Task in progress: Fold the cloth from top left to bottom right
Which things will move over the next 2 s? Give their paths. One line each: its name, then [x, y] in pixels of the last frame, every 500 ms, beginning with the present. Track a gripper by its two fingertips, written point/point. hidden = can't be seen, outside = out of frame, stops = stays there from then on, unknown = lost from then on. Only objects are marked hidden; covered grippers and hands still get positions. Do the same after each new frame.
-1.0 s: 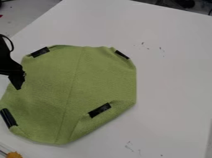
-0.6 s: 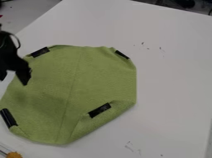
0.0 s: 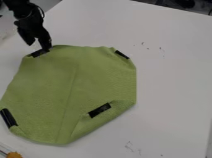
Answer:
green cloth with black tape: [69, 91] [69, 91] [67, 88] [68, 92] [70, 96]
black robot gripper: [46, 51]/[30, 45] [47, 53]/[35, 48] [45, 52]/[41, 51] [51, 60]/[47, 59] [56, 68]/[53, 67]

